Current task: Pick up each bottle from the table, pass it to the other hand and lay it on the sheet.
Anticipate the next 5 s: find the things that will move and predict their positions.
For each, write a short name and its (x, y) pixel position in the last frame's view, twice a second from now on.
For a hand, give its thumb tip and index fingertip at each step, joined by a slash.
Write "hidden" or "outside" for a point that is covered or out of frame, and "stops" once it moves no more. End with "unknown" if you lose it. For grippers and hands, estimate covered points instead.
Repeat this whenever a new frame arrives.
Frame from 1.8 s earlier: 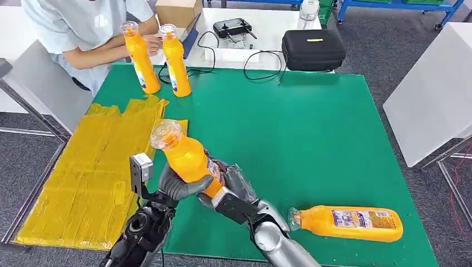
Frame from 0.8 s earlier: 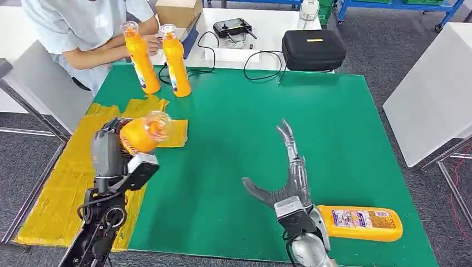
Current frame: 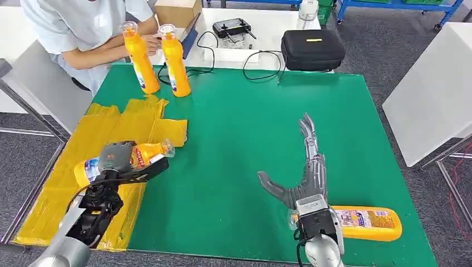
orange juice bottle: (121, 162) (119, 164) (120, 163) (122, 162) (128, 162) (136, 162) (136, 162) (136, 162) (136, 162) (130, 158) (104, 118)
left robot hand: (128, 172)/(133, 142) (126, 173)/(130, 145) (127, 173)/(133, 144) (133, 172)/(135, 139) (148, 171)/(145, 135) (170, 167)/(158, 124) (174, 164)/(159, 117) (177, 173)/(160, 123) (183, 179)/(166, 128) (187, 182)/(170, 132) (188, 182)/(171, 133)
right robot hand: (259, 173)/(305, 114) (258, 172)/(305, 114) (256, 171)/(302, 112) (255, 171)/(299, 113) (257, 171)/(300, 115) (261, 175)/(306, 120) (263, 177)/(308, 123) (274, 208)/(283, 156) (326, 226)/(324, 176) (356, 235)/(358, 186) (357, 238)/(362, 195)
human hand on the left: (157, 36)/(162, 42) (157, 36)/(162, 42) (158, 36)/(163, 41) (158, 37)/(163, 42) (158, 37)/(163, 42) (157, 36)/(162, 42) (157, 36)/(162, 42) (131, 34)/(136, 40) (125, 104)/(119, 112) (120, 145)/(109, 158) (96, 110)/(92, 128)

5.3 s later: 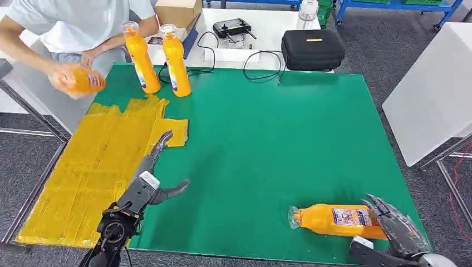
orange juice bottle: (81, 80) (96, 72) (110, 65) (122, 58) stops
orange juice bottle: (348, 223) (339, 202) (331, 181) (327, 158) (326, 133) (262, 139) (216, 158) (204, 161) (203, 158) (178, 146) (134, 129)
left robot hand: (189, 181)/(172, 133) (192, 183)/(175, 133) (195, 184)/(178, 133) (200, 185)/(185, 133) (212, 186)/(204, 129) (216, 178)/(216, 120) (216, 178)/(219, 118) (215, 178)/(222, 119) (216, 174)/(218, 126) (194, 153)/(181, 123) (157, 126)/(128, 104)
right robot hand: (357, 239)/(361, 200) (345, 221)/(354, 185) (334, 204)/(347, 169) (323, 183)/(344, 152) (309, 157)/(343, 133) (257, 164)/(277, 133) (217, 186)/(231, 149) (206, 191)/(219, 153) (205, 189)/(219, 152) (207, 190)/(227, 145) (216, 193)/(246, 132)
human hand on the left: (76, 74)/(80, 94) (105, 62)/(109, 77) (134, 50)/(139, 60) (157, 41)/(162, 47) (154, 44)/(159, 49) (155, 44)/(159, 49) (155, 43)/(159, 48) stops

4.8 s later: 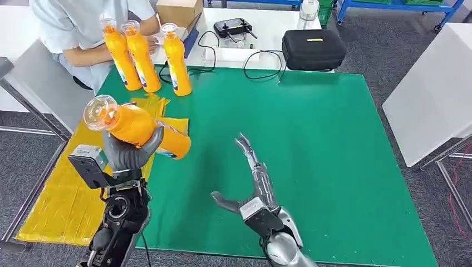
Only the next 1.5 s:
orange juice bottle: (142, 130) (122, 127) (130, 136) (129, 148)
left robot hand: (162, 127)/(134, 105) (149, 126)/(118, 102) (149, 147)/(145, 114) (144, 158)/(150, 127)
right robot hand: (212, 194)/(240, 133) (222, 192)/(254, 130) (230, 189)/(264, 125) (230, 187)/(266, 123)

